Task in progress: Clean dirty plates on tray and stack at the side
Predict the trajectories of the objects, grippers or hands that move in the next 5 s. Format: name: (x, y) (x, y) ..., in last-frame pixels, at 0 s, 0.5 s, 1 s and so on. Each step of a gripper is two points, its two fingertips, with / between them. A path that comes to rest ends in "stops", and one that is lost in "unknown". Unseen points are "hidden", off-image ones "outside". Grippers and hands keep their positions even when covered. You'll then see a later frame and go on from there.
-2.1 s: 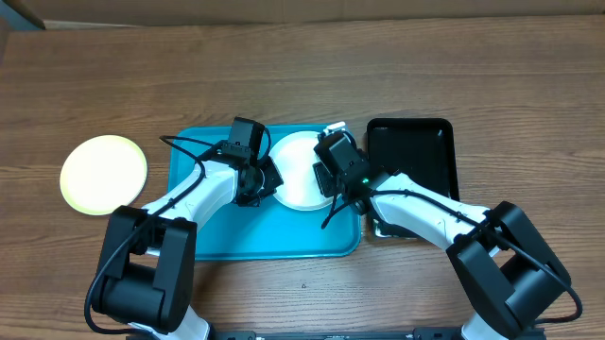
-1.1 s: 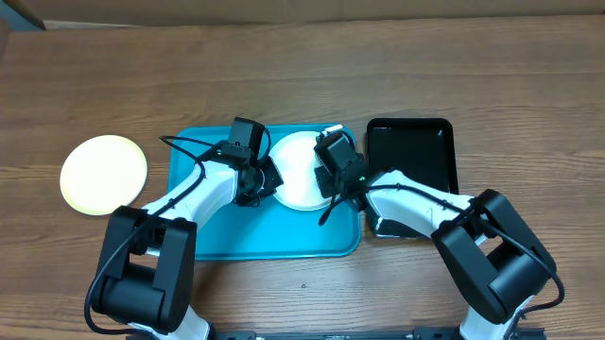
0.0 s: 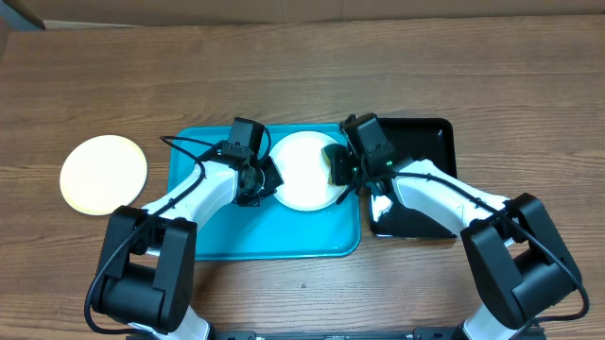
white plate: (310, 171) (310, 171) (310, 171) (310, 171) (310, 171) (310, 171) (310, 171) (310, 173) (307, 181) (233, 154) (112, 173)
green and yellow sponge: (335, 163) (346, 156) (357, 148) (403, 160) (411, 167) stops
robot's left gripper: (272, 189)/(272, 189) (272, 189)/(272, 189) (272, 189)/(272, 189) (272, 189)/(272, 189) (272, 189)/(273, 188) (271, 189)/(274, 188) (271, 189)/(274, 188) (270, 190)/(282, 183) (269, 197)/(269, 197) (188, 181)/(188, 181) (81, 218)/(81, 218)
robot's right gripper: (338, 166)/(338, 166) (311, 183)/(311, 183) (340, 150)/(340, 150) (411, 163)/(412, 163) (402, 171)/(427, 172) (402, 162)/(428, 163) (411, 173)/(412, 173) (394, 155)/(427, 156) (391, 144)/(434, 146) stops

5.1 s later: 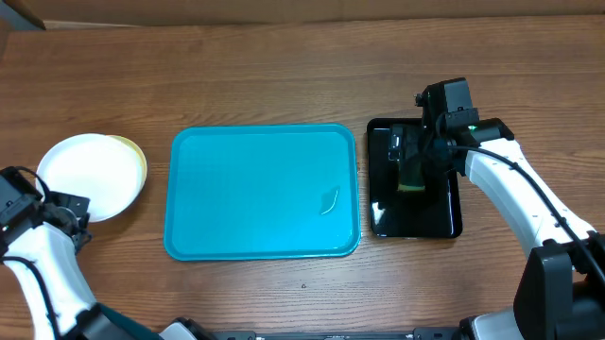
white plate: (90, 178) (98, 175) stops
robot's left gripper: (76, 221)/(76, 221) (72, 210)/(73, 206) (100, 188)/(110, 160) (200, 159)/(226, 139) (210, 162)/(244, 144) stops
robot's right gripper: (391, 144)/(434, 146) (391, 144)/(434, 146) (391, 144)/(434, 146) (391, 144)/(434, 146) (391, 144)/(434, 146) (391, 144)/(434, 146) (393, 138)/(437, 139) (420, 115)/(472, 114) (490, 161)/(555, 156) (519, 204)/(590, 198) (474, 190)/(527, 175)

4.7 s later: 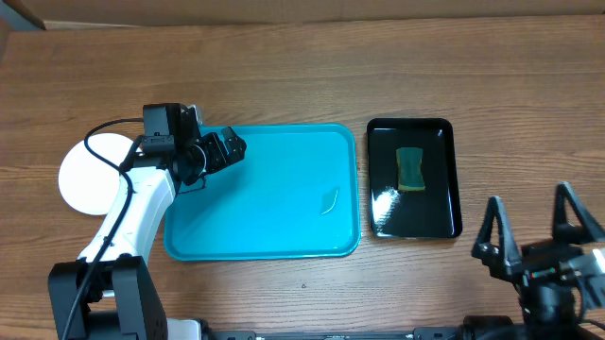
robot's left gripper: (209, 162)/(243, 144) (209, 162)/(243, 144) (209, 162)/(243, 144) (209, 162)/(243, 144) (209, 162)/(243, 144) (209, 162)/(243, 144) (209, 162)/(243, 144) (209, 162)/(243, 144) (208, 161)/(243, 143) (180, 129)/(223, 118) (166, 180)/(216, 172)
robot's right gripper: (493, 196)/(556, 182) (460, 187)/(508, 175) (436, 195)/(484, 188) stops

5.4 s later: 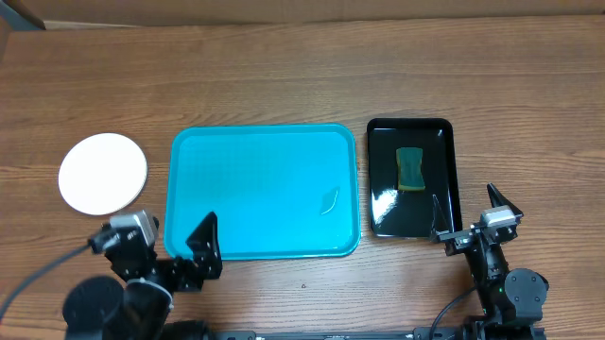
robot's left gripper: (159, 220)/(212, 214) (152, 197)/(203, 201) (131, 186)/(181, 188) (155, 194)/(196, 186) (168, 204)/(212, 196) stops

